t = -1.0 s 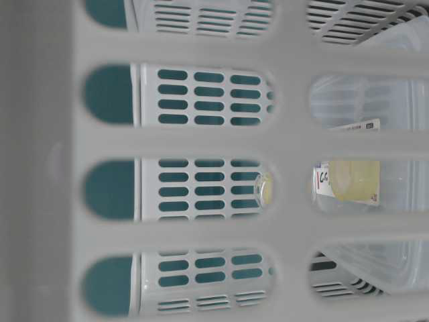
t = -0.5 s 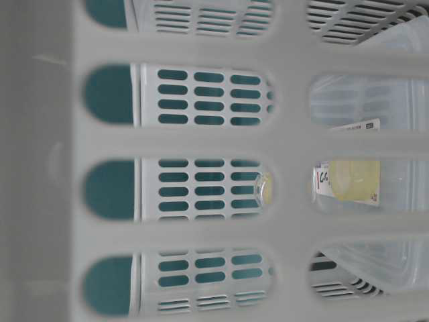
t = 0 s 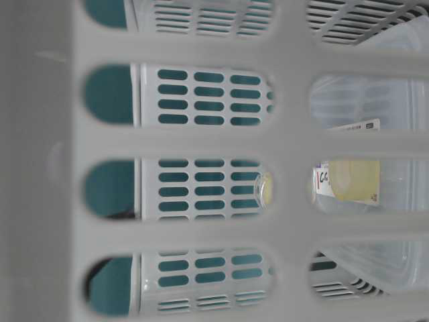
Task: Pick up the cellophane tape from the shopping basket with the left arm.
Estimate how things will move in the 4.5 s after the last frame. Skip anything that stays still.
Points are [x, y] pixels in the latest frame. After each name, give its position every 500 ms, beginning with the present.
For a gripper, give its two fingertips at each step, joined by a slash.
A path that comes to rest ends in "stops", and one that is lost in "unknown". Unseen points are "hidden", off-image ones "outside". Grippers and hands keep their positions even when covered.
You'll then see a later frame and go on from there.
yellow cellophane tape roll: [354, 169] [354, 169] [354, 169] [354, 169] [353, 168] [259, 158] [129, 161] [100, 165] [96, 167] [96, 167]
black robot gripper: [136, 218]/[133, 214] [225, 182]/[221, 176] [329, 174]/[317, 168] [356, 169]/[341, 164] [369, 169]/[357, 166] [274, 160]/[266, 157] [139, 160]/[134, 157] [109, 164]/[104, 160] [104, 165]/[99, 162] [104, 166]/[99, 162]

